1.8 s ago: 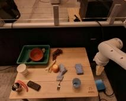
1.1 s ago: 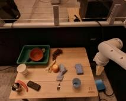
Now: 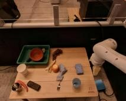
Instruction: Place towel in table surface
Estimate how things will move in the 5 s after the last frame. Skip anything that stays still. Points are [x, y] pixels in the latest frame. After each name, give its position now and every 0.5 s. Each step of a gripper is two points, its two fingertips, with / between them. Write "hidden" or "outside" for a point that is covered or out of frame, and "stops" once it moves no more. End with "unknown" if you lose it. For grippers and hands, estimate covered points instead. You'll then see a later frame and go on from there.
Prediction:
robot's right gripper: [93, 74]/[89, 59] [91, 73]/[85, 59] [88, 73]/[81, 60] [84, 73]/[76, 60] [80, 73]/[72, 62] [78, 74]/[68, 63] [75, 73]/[65, 63] [74, 72]/[63, 64] [72, 72]/[61, 64] [71, 72]/[60, 65] [70, 73]/[59, 65]

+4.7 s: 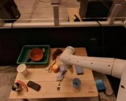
blue-gray towel: [62, 72] [62, 72] [62, 72] [62, 72] [62, 72] [62, 72] [61, 73] [60, 73] [61, 73] [60, 73] [59, 69]
metal fork: [60, 83] [60, 83] [60, 83] [60, 83] [60, 83] [60, 83] [60, 83] [65, 81] [55, 80] stops
robot's right gripper: [71, 72]/[60, 65] [70, 73]/[59, 66] [68, 74]/[58, 66] [68, 75]/[57, 67] [68, 75]/[58, 67] [68, 75]/[60, 68] [65, 76]/[59, 71] [63, 75]/[60, 73] [62, 74]/[61, 74] [61, 73]/[61, 73] [59, 68]/[58, 67]

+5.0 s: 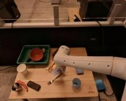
blue-gray towel: [59, 69] [56, 67] [54, 65] [55, 65] [63, 69] [66, 72] [66, 72] [63, 72] stops
robot's right gripper: [59, 68]/[58, 67] [56, 62]/[55, 62] [54, 60]/[53, 59] [59, 61]/[58, 61] [64, 66]/[64, 65] [68, 70]/[67, 69] [71, 74]/[64, 68] [70, 75]/[60, 67] [67, 74]/[57, 67] stops

